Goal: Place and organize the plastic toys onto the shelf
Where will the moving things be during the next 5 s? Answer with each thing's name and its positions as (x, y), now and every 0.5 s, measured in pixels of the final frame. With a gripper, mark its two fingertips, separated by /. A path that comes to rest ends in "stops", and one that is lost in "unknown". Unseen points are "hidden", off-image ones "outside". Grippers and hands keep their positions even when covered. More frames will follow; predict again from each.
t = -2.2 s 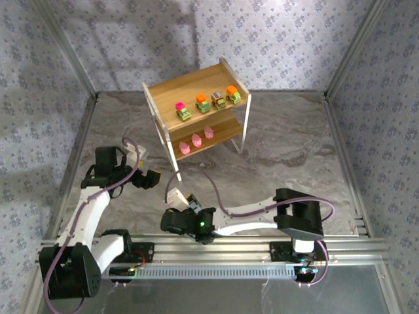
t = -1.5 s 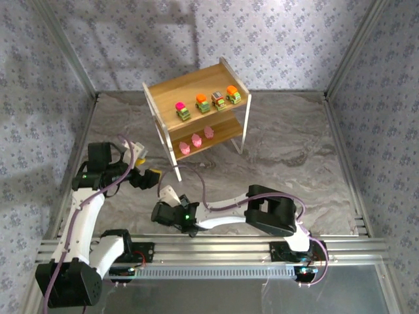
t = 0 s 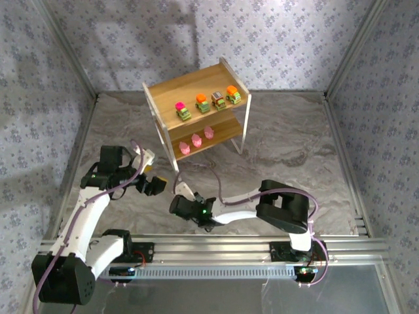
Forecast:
robot's left gripper: (152, 169)/(166, 182) (154, 177)/(168, 190) (154, 170)/(169, 184) (155, 169)/(170, 183) (156, 169)/(171, 183) (156, 167)/(172, 180) (155, 162)/(172, 174) (154, 157)/(171, 169) stops
robot's right gripper: (182, 205)/(192, 198) (182, 207)/(192, 196) (179, 205)/(187, 193) (180, 204)/(185, 194) (179, 205)/(184, 196) (181, 202)/(188, 190) (178, 204)/(185, 191) (175, 205)/(181, 192) (176, 201)/(179, 195) (186, 193)/(190, 188) (211, 162)/(217, 159)

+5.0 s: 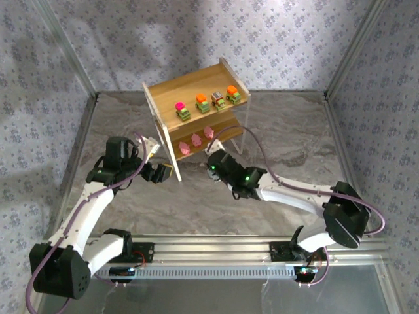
robot's left gripper: (154, 155)/(171, 167) (154, 156)/(171, 168) (154, 156)/(171, 168) (154, 156)/(171, 168) (154, 156)/(171, 169) (154, 157)/(171, 169) (154, 157)/(171, 169) (153, 157)/(171, 169) (148, 157)/(166, 168) (121, 153)/(141, 154) (120, 153)/(140, 151)
robot's right gripper: (212, 162)/(217, 158) (227, 142)/(234, 140) (227, 137)/(234, 135) (225, 135)/(231, 133) (222, 133)/(229, 132) (221, 133)/(230, 131) (219, 133)/(232, 130) (221, 132)/(234, 129) (236, 148)/(255, 145) (271, 153)/(296, 155) (297, 155)/(321, 162)

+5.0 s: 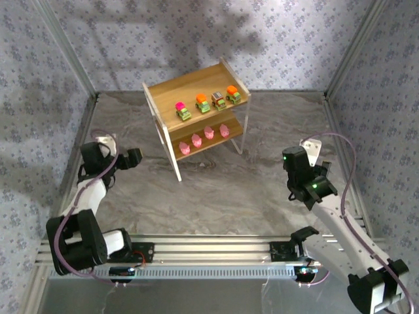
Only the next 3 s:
robot's left gripper: (118, 153)/(138, 151) (128, 154)/(148, 154) (126, 149)/(147, 149) stops
robot's right gripper: (296, 156)/(321, 162) (288, 157)/(311, 159) (277, 155)/(298, 154) (274, 152)/(295, 151) (277, 150)/(297, 148) stops

